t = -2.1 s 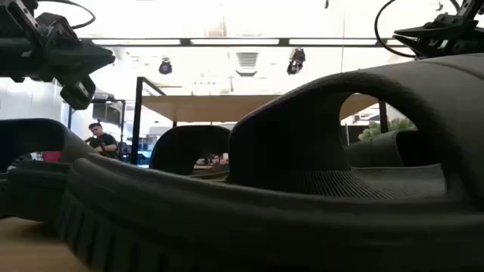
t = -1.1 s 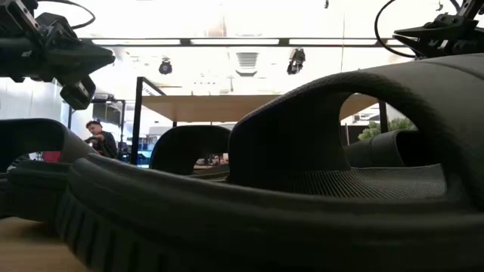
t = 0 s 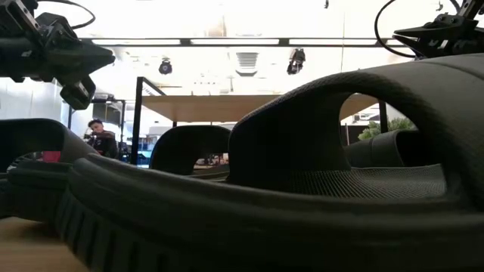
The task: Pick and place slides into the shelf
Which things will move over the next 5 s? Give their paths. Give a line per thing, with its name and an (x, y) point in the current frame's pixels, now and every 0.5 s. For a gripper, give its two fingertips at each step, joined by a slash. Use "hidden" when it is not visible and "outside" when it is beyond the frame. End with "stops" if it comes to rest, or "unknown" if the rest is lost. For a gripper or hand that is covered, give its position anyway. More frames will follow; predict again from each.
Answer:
black slide sandal: (416, 161) (416, 161) (416, 161) (416, 161) (416, 161) (416, 161) (416, 161) (416, 161) (416, 161) (416, 160) (403, 112)
robot's left gripper: (111, 64)/(110, 62) (111, 64)/(110, 62) (111, 64)/(110, 62) (111, 64)/(110, 62) (113, 65)/(113, 63) (103, 6)/(101, 3) outside outside (102, 1)/outside stops
robot's right gripper: (394, 36)/(394, 36) (394, 37)/(394, 37) (387, 42)/(387, 42) (376, 51)/(376, 51) (366, 58)/(366, 59) (392, 26)/(392, 27) (445, 40)/(445, 40) outside (409, 116)/(447, 134) (367, 141)/(397, 155) (372, 129)/(373, 129)

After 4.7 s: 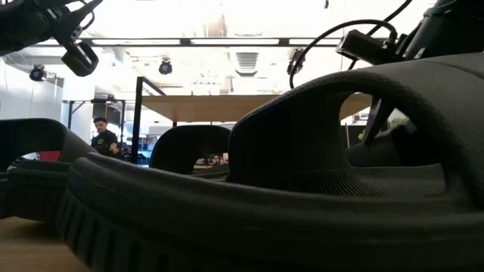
black slide sandal: (416, 159) (395, 81) (355, 41) (309, 62) (297, 82) (298, 82) (299, 80) stops
robot's left gripper: (102, 2)/outside (102, 2)/outside (102, 3)/outside (102, 2)/outside (103, 2)/outside (103, 3)/outside (103, 3)/(101, 0) (103, 3)/(101, 0) (106, 7)/(104, 4) outside outside
robot's right gripper: (366, 146)/(382, 154) (363, 61)/(364, 62) (302, 28)/(303, 28) (275, 57)/(277, 59) (271, 76)/(273, 79) (269, 78)/(271, 81) (264, 72)/(271, 78) (263, 55)/(272, 62) (320, 70)/(322, 70) (309, 64)/(309, 64) (343, 11)/(345, 13)

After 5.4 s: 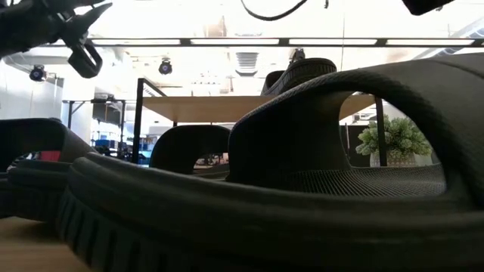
black slide sandal: (302, 181) (302, 181) (284, 108) (265, 34) (321, 21) (281, 60) (278, 53) (275, 45) (272, 39) (268, 37) (265, 36)
robot's left gripper: (112, 8)/(110, 5) (104, 12)/(102, 9) (102, 12)/(100, 9) (101, 12)/(99, 9) outside outside (158, 20)/outside (198, 35)/(198, 0) (205, 26)/outside (208, 34)/(207, 3) (211, 13)/(211, 7)
robot's right gripper: outside (377, 22)/(419, 79) (345, 41)/(382, 94) outside outside (254, 21)/(255, 22) (240, 5)/(240, 6) outside/(236, 0) outside outside outside

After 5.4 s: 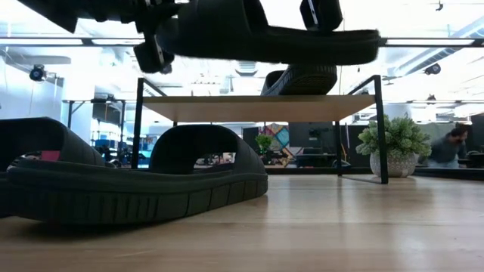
black slide sandal: (262, 35) (265, 36) (267, 38) (260, 47) (237, 66) (240, 76) (241, 71) (247, 73) stops
robot's left gripper: outside outside (184, 2)/(184, 2) (203, 11)/(203, 11) (222, 41)/(222, 41) (228, 63)/(228, 63) (225, 66)/(225, 66) (223, 68)/(223, 68) (209, 35)/(209, 35) (193, 17)/(193, 17) (216, 10)/(216, 10)
robot's right gripper: outside outside outside (246, 33)/(246, 34) (221, 47)/(221, 47) (218, 44)/(219, 45) (222, 47)/(223, 49) (214, 12)/(229, 35) (338, 24)/(353, 31) (358, 61)/(359, 61) (333, 80)/(333, 80)

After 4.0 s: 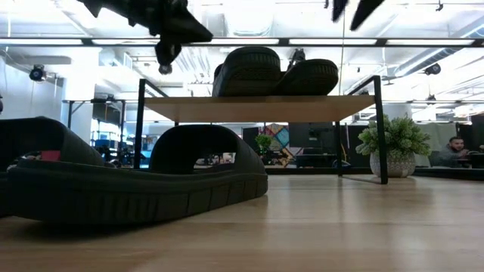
black slide sandal: (302, 79) (300, 80) (299, 81) (298, 81) (296, 81) (295, 82) (293, 82) (292, 82) (292, 82) (292, 82) (288, 82)
black slide sandal: (247, 73) (247, 73) (247, 73) (246, 75) (246, 76) (243, 78) (237, 82) (229, 84) stops
robot's left gripper: (209, 35)/(209, 35) (193, 17)/(193, 17) (216, 10)/(216, 10) (248, 13)/(248, 13) (264, 53)/(264, 53) (240, 59)/(240, 59) (233, 65)/(233, 65) (207, 57)/(207, 57) (177, 31)/(177, 31) (160, 35)/(160, 35) (123, 47)/(123, 47)
robot's right gripper: (338, 24)/(353, 31) (358, 61)/(359, 61) (333, 80)/(333, 80) (325, 56)/(326, 56) (350, 40)/(350, 40) (348, 37)/(349, 37) (349, 38)/(349, 39) (349, 42)/(349, 42) (340, 67)/(341, 67) (334, 85)/(334, 85) (324, 96)/(324, 96)

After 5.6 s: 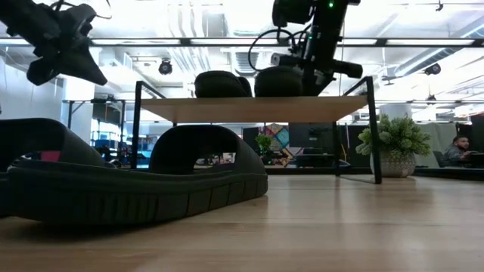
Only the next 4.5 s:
black slide sandal: (222, 85) (223, 85) (223, 85) (229, 83) stops
wooden shelf with black metal frame: (254, 119) (254, 119) (254, 119) (261, 119) stops
robot's left gripper: (107, 81)/(107, 81) (111, 86)/(111, 86) (134, 86)/(134, 86) (148, 88)/(148, 88) (150, 78)/(150, 78) (142, 67)/(142, 67) (159, 90)/(159, 90) (157, 91)/(157, 91) (161, 78)/(161, 78) (161, 79)/(161, 79)
robot's right gripper: (306, 105)/(306, 105) (315, 94)/(316, 94) (320, 73)/(320, 73) (322, 74)/(322, 74) (334, 75)/(334, 75) (355, 77)/(355, 77) (355, 81)/(355, 81) (324, 70)/(324, 70) (297, 54)/(297, 54) (290, 82)/(291, 83)

